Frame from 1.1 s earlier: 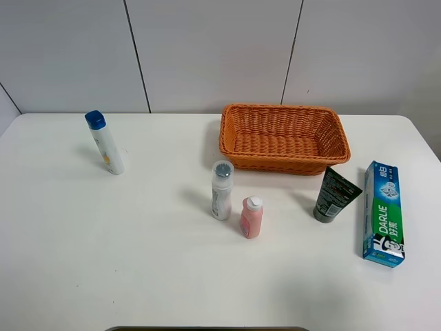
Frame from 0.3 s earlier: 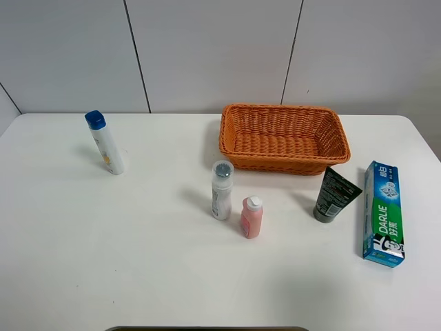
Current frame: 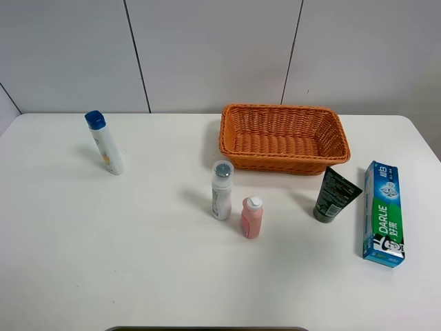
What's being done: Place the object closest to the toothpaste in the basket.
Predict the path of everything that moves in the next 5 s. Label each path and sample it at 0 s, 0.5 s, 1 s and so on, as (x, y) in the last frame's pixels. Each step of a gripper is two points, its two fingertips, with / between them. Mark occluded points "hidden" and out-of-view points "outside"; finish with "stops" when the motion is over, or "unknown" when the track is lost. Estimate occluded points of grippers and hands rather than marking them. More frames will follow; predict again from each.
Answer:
dark green cosmetic tube: (335, 197) (335, 197) (335, 197) (335, 197) (335, 197) (335, 198) (335, 199) (335, 200) (348, 176) (331, 143) (303, 123)
black robot gripper: outside (355, 168)/(346, 145) (338, 176)/(327, 155) (329, 191)/(318, 172) (324, 201)/(314, 187) (325, 198)/(314, 189) (326, 197)/(314, 190) (327, 196)/(315, 189) (340, 171)/(329, 161) (322, 139)/(312, 127) (295, 121)/(285, 111)

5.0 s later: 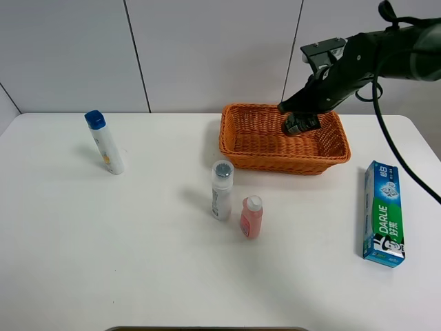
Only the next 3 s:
dark green cosmetic tube: (301, 121) (294, 133) (291, 143) stops
black robot gripper: (293, 119)/(283, 110) (287, 131)/(277, 122) (289, 114)/(278, 104) (329, 91)/(325, 66) (412, 72)/(411, 55) outside outside

